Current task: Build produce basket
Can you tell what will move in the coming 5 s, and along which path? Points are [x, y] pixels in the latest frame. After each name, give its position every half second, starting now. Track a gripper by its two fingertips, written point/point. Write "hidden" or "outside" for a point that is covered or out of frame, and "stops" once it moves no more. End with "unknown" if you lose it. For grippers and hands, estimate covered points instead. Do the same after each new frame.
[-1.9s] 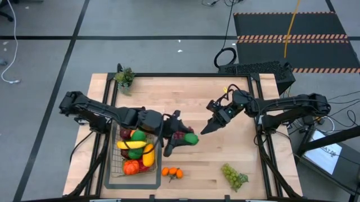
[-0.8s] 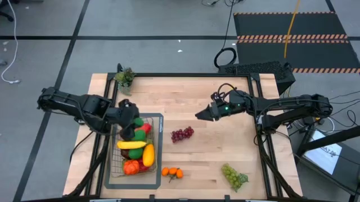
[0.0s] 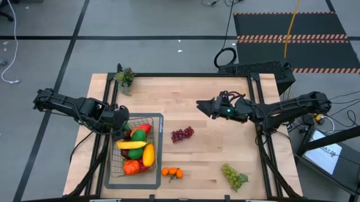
green lime: [123, 127] [119, 131] [119, 132] [119, 132] [119, 132] [119, 133] [119, 135] stops
cluster of oranges: [172, 173] [172, 173] [172, 173] [172, 173] [172, 173] [172, 173] [172, 172] [173, 172] [177, 166] [182, 157] [187, 149]
robot's left gripper: [125, 122]/[126, 130] [123, 121]/[129, 131] [151, 136]/[150, 146] [170, 164]/[171, 174] [166, 194]/[171, 201] [167, 186]/[174, 190] [171, 178]/[178, 181] [167, 177]/[174, 181] [170, 177]/[173, 179] [177, 177]/[177, 177] [185, 161]/[185, 161]
robot's right gripper: [197, 101]/[197, 106] [196, 110]/[197, 112] [196, 129]/[197, 128] [207, 153]/[206, 149] [220, 153]/[218, 147] [223, 151]/[223, 144] [222, 149]/[222, 144] [221, 148]/[222, 143] [221, 148]/[221, 143] [221, 149]/[221, 143] [218, 144]/[219, 138]

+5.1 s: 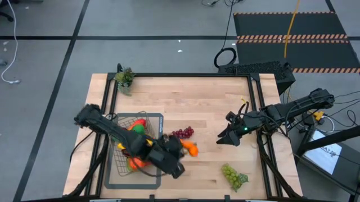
cluster of oranges: [188, 147] [168, 129] [147, 111] [127, 93] [127, 91] [127, 91] [126, 91] [126, 90] [125, 88] stops
robot's left gripper: [184, 157]/[184, 157] [160, 127]/[160, 127] [136, 104]/[136, 104] [130, 102]/[130, 103] [129, 101]/[129, 102] [129, 101]/[129, 102] [129, 101]/[129, 102] [129, 99]/[129, 100] [128, 97]/[128, 98] stops
robot's right gripper: [217, 143]/[219, 137] [205, 131]/[209, 128] [178, 134]/[179, 134] [163, 136]/[168, 136] [157, 149]/[161, 149] [159, 154]/[164, 154] [158, 150]/[163, 149] [155, 154]/[159, 153] [155, 164]/[159, 163] [157, 166]/[160, 165] [156, 162]/[160, 161]

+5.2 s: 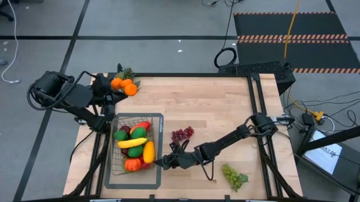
cluster of oranges: [125, 86] [125, 86] [126, 98] [129, 110] [131, 120] [130, 122] stops
robot's left gripper: [128, 96]/[128, 96] [128, 95]/[128, 96] [127, 105]/[127, 105] [129, 119]/[130, 119] [124, 134]/[124, 134] [129, 134]/[131, 134] [138, 124]/[141, 126] [150, 121]/[152, 124] [134, 121]/[135, 125] [130, 116]/[130, 120] [130, 113]/[132, 116]
robot's right gripper: [155, 161]/[158, 160] [151, 165]/[154, 164] [159, 171]/[163, 168] [192, 149]/[196, 145] [218, 141]/[220, 138] [222, 136]/[222, 133] [214, 130]/[215, 129] [191, 131]/[193, 130] [162, 130]/[166, 127] [165, 130]/[168, 123] [168, 133]/[169, 125]

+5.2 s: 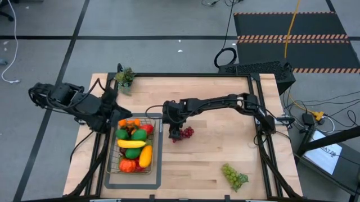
bunch of red grapes: [182, 134] [182, 134] [182, 134] [182, 134] [171, 130] [170, 120] [184, 114] [197, 112] [203, 113] [206, 116] [202, 119]
robot's left gripper: [131, 113]/[133, 115] [135, 114]/[137, 117] [138, 116]/[141, 119] [138, 117]/[140, 119] [138, 119]/[140, 122] [136, 124]/[137, 128] [135, 127]/[136, 131] [137, 124]/[138, 128] [140, 118]/[141, 121] stops
robot's right gripper: [170, 137]/[170, 131] [173, 137]/[173, 132] [170, 136]/[171, 132] [170, 134]/[171, 133] [168, 127]/[168, 127] [168, 114]/[168, 113] [181, 106]/[181, 106] [196, 108]/[196, 107] [207, 110]/[207, 110] [209, 115]/[209, 115] [209, 114]/[209, 114]

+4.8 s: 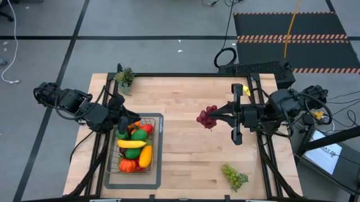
bunch of red grapes: [208, 118] [194, 122] [181, 125] [172, 124] [175, 119] [176, 114] [174, 116] [174, 120] [174, 122] [172, 121] [174, 124]
robot's left gripper: [140, 116]/[141, 119] [140, 113]/[142, 116] [140, 113]/[142, 117] [147, 115]/[147, 121] [172, 110]/[173, 123] [176, 106]/[178, 113] [174, 106]/[176, 111] [173, 107]/[174, 113] [175, 111]/[176, 118] [176, 111]/[176, 118] [175, 115]/[175, 117]
robot's right gripper: [209, 114]/[209, 114] [205, 115]/[205, 115] [185, 115]/[185, 115] [175, 112]/[175, 112] [173, 108]/[173, 108] [173, 107]/[174, 107] [173, 108]/[173, 108] [172, 109]/[173, 109] [173, 108]/[173, 108] [172, 110]/[172, 110] [171, 111]/[171, 111]

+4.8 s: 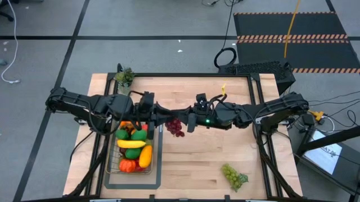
bunch of red grapes: [174, 125] [169, 123] [147, 124] [122, 136] [113, 149] [118, 155] [123, 157] stops
robot's left gripper: [175, 114]/[176, 118] [173, 113]/[173, 115] [150, 111]/[150, 112] [126, 133]/[126, 133] [120, 147]/[120, 148] [127, 152]/[128, 153] [143, 149]/[145, 156] [161, 142]/[163, 147] [160, 144]/[161, 149] [155, 143]/[155, 148] [155, 141]/[156, 147]
robot's right gripper: [171, 110]/[171, 110] [172, 110]/[173, 108] [187, 99]/[188, 93] [194, 102]/[196, 95] [194, 106]/[197, 98] [199, 109]/[201, 100] [210, 112]/[212, 103] [220, 129]/[223, 123] [214, 168]/[219, 170] [219, 193]/[225, 195] [223, 196]/[231, 196]

